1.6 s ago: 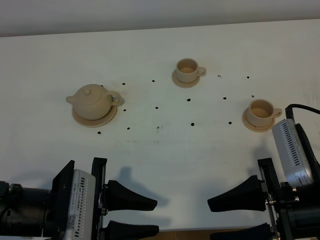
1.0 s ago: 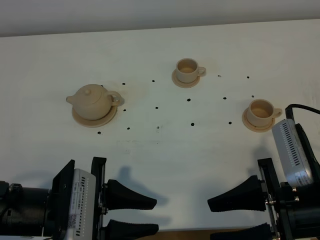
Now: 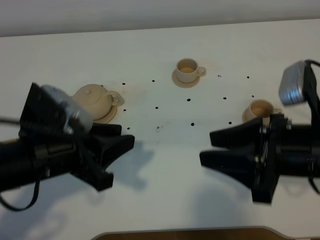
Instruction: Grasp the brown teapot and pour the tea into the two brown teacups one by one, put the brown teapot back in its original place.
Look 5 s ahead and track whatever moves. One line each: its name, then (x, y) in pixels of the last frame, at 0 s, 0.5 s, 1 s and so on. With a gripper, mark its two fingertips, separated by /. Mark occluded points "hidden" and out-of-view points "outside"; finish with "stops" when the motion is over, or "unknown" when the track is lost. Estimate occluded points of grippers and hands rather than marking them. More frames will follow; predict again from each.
left gripper: (122, 128)/(134, 140) (107, 112)/(110, 122) (101, 96)/(99, 106) (107, 84)/(107, 92) (108, 81)/(110, 88) (110, 82)/(113, 88) (113, 83)/(116, 89) (115, 79)/(120, 85) (119, 78)/(128, 83) (116, 77)/(130, 81) (110, 81)/(124, 84)
right gripper: (210, 138)/(200, 158) (258, 142)/(252, 161) (287, 145)/(284, 163) outside outside outside outside outside outside outside outside

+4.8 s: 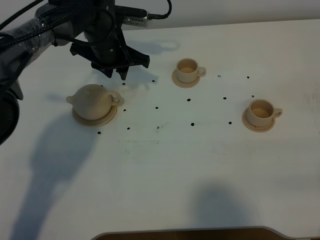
left gripper: (110, 77)/(123, 80) (111, 87)/(124, 90) (112, 97)/(125, 100) (113, 107)/(126, 111) (118, 109)/(131, 112) (120, 110)/(132, 113) (109, 120)/(121, 124) (99, 123)/(111, 127) (91, 133)/(103, 137) (88, 137)/(100, 142) (89, 127)/(102, 131)

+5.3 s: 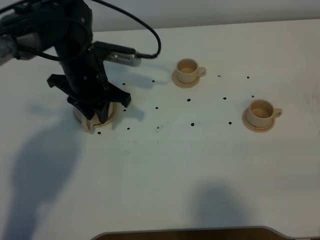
brown teapot: (94, 106) (94, 106) (94, 106) (94, 106) (94, 106) (94, 106) (94, 106) (94, 104) (96, 97) (100, 84) (150, 60)
left gripper: (90, 120)/(103, 124) (78, 123)/(92, 126) (66, 126)/(80, 128) (69, 125)/(83, 127) (76, 121)/(89, 122) (78, 122)/(91, 123) (79, 124)/(89, 125) (81, 123)/(87, 123) (82, 114)/(87, 115) (82, 99)/(87, 101) (127, 75)/(130, 78)

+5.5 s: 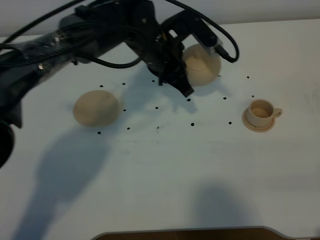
brown teapot: (199, 64) (227, 72) (236, 79) (236, 86) (237, 86) (238, 86) (238, 86) (241, 83) (243, 81) (244, 79) (246, 78)
left gripper: (172, 74)/(174, 77) (198, 78)/(200, 82) (207, 82)/(208, 86) (210, 82)/(209, 87) (211, 81)/(210, 86) (213, 80)/(212, 84) (215, 79)/(213, 83) (220, 75)/(218, 79) (223, 73)/(220, 77) (225, 72)/(222, 75) (227, 71)/(224, 74)

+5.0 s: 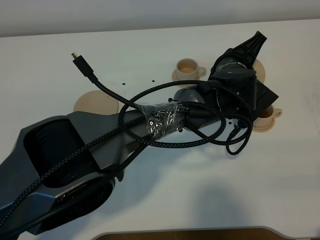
brown teapot: (246, 78) (246, 78) (247, 78) (247, 78) (246, 77) (249, 77) (251, 76) (252, 75) (252, 75) (250, 75) (248, 76)
left gripper: (227, 71)/(224, 74) (228, 71)/(225, 74) (230, 71)/(226, 74) (230, 71)/(226, 74) (230, 70)/(226, 72) (232, 70)/(228, 72) (234, 69)/(230, 71) (235, 67)/(231, 69) (235, 67)/(231, 70) (231, 69)/(228, 71) (227, 70)/(224, 73)

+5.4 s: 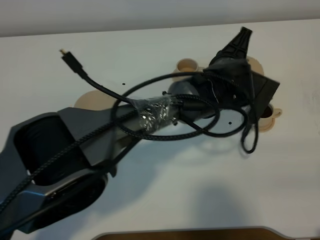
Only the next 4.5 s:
brown teapot: (246, 76) (239, 91) (231, 106) (217, 111) (175, 72) (158, 46) (154, 46) (157, 45) (160, 45) (163, 43)
left gripper: (225, 71)/(222, 74) (215, 89)/(213, 93) (205, 108)/(205, 112) (189, 114)/(190, 119) (147, 73)/(147, 78) (130, 50)/(131, 54) (128, 46)/(128, 51) (132, 43)/(131, 47) (136, 40)/(135, 44) (141, 37)/(138, 41)

